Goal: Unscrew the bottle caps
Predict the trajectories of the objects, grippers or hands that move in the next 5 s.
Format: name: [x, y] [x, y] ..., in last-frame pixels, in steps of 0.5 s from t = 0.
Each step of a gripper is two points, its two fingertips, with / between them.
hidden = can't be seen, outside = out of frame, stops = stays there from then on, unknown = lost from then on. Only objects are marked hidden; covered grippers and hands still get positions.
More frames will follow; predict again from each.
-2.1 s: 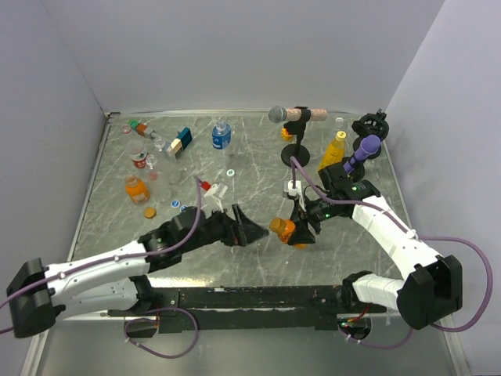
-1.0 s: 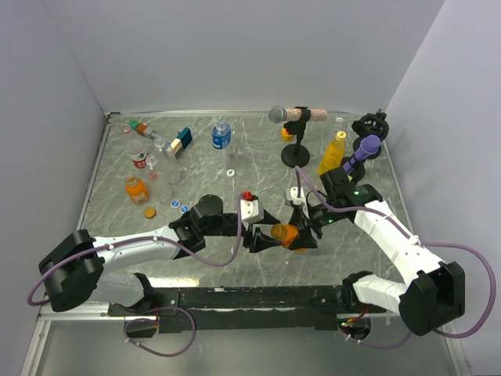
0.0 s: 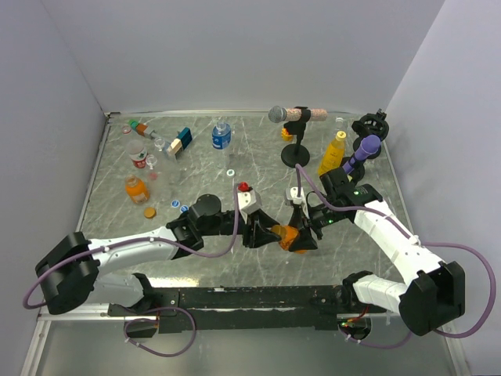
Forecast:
robot's left gripper: [278, 226]/[281, 236] [276, 231]/[283, 232] [274, 233]/[284, 229] [254, 239]/[266, 252] [259, 225]/[266, 254] [274, 220]/[276, 242] [278, 228]/[279, 240] [282, 230]/[285, 238] [277, 234]/[287, 243] [278, 223]/[282, 251] [285, 220]/[287, 245]

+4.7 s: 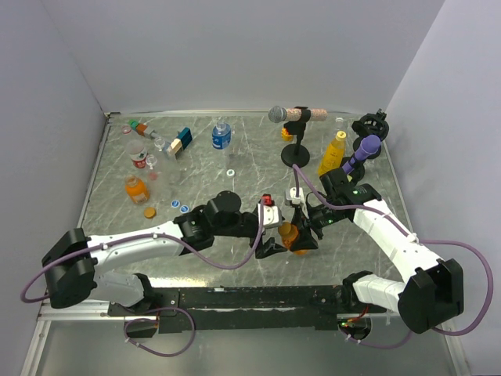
orange bottle cap: [285, 229] [285, 229] [285, 229] [285, 228] [283, 230] [275, 233] stops
robot's left gripper: [284, 220]/[287, 249] [284, 216]/[286, 240] [285, 221]/[287, 241] [286, 220]/[288, 240] [287, 227]/[288, 234] [270, 230]/[275, 234] [272, 231]/[279, 229] [252, 224]/[265, 236] [265, 217]/[269, 247] [276, 221]/[276, 242] [277, 227]/[277, 238]

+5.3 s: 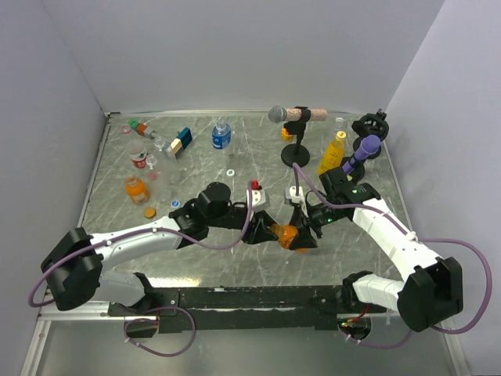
orange bottle cap: [276, 231] [273, 232] [273, 232] [273, 232] [273, 232] [274, 232] [274, 232] [270, 231] [265, 225] hidden hidden
robot's left gripper: [276, 227]/[277, 237] [269, 230]/[275, 231] [256, 217]/[269, 225] [241, 214]/[253, 240] [265, 214]/[268, 244] [274, 220]/[274, 243] [278, 228]/[277, 240] [271, 232]/[274, 239] [250, 211]/[257, 213] [225, 196]/[234, 196] [223, 189]/[235, 188]

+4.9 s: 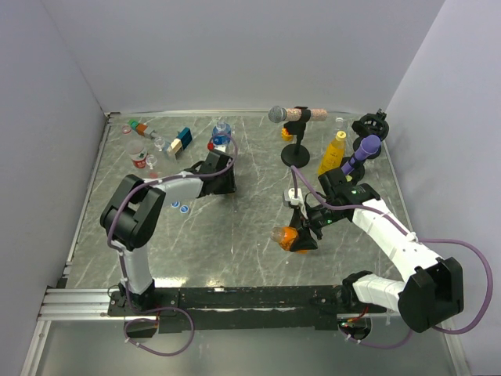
small orange juice bottle: [290, 239] [290, 239] [290, 239] [290, 239] [290, 239] [290, 239] [290, 238] [278, 234] [239, 201] [214, 180] [211, 177]
robot's left gripper: [225, 190]/[235, 189] [221, 183]/[239, 181] [221, 178]/[239, 181] [250, 211]/[258, 228] [266, 228]/[274, 245] [275, 227]/[282, 238] [276, 231]/[281, 238] [270, 231]/[275, 238] [225, 197]/[234, 201] [204, 174]/[214, 177] [205, 171]/[215, 174]
robot's right gripper: [290, 249]/[288, 232] [290, 249]/[288, 232] [290, 249]/[288, 232] [290, 249]/[288, 232] [290, 248]/[288, 231] [290, 248]/[288, 231] [290, 248]/[288, 231] [289, 250]/[289, 226] [294, 239]/[297, 215] stops

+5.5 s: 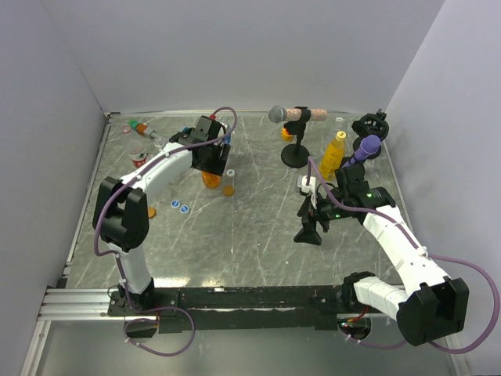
tall yellow juice bottle: [332, 157] [332, 157] [332, 157] [332, 157] [332, 157] [332, 157] [323, 168] [306, 188] [289, 208] [277, 223] [272, 230]
robot's left gripper: [201, 168]/[219, 174] [199, 160]/[223, 166] [181, 157]/[208, 164] [183, 186]/[206, 198] [183, 193]/[205, 207] [183, 193]/[205, 206] [183, 193]/[205, 206] [183, 193]/[205, 206] [183, 193]/[205, 206] [199, 202]/[215, 222] [217, 210]/[228, 235]
robot's right gripper: [294, 239]/[298, 215] [294, 239]/[298, 215] [299, 219]/[310, 195] [303, 183]/[321, 164] [312, 142]/[338, 131] [328, 136]/[349, 130] [330, 140]/[347, 136] [333, 138]/[342, 136] [310, 167]/[318, 163] [280, 212]/[283, 204] [282, 233]/[284, 212]

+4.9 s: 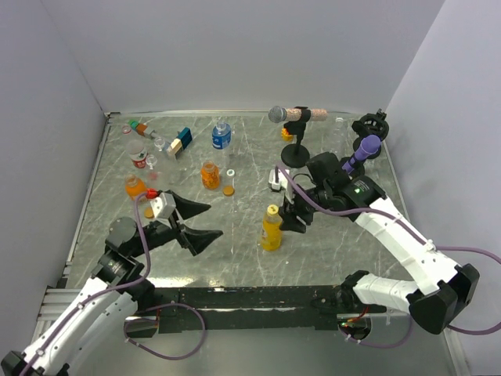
robot's left gripper: [210, 207]/[222, 230] [236, 227]/[247, 252] [254, 227]/[267, 250] [268, 226]/[281, 248] [270, 224]/[283, 245] [268, 225]/[282, 245] [277, 228]/[282, 237] [290, 221]/[294, 239] [283, 235]/[286, 252] [278, 234]/[283, 250] [277, 218]/[285, 245]
robot's right gripper: [280, 228]/[283, 211] [295, 234]/[300, 207] [295, 248]/[297, 221] [295, 249]/[297, 221] [295, 249]/[296, 222] [295, 249]/[297, 222] [295, 249]/[296, 222] [296, 227]/[296, 195] [279, 242]/[273, 216] [271, 231]/[268, 217] [279, 217]/[278, 204]

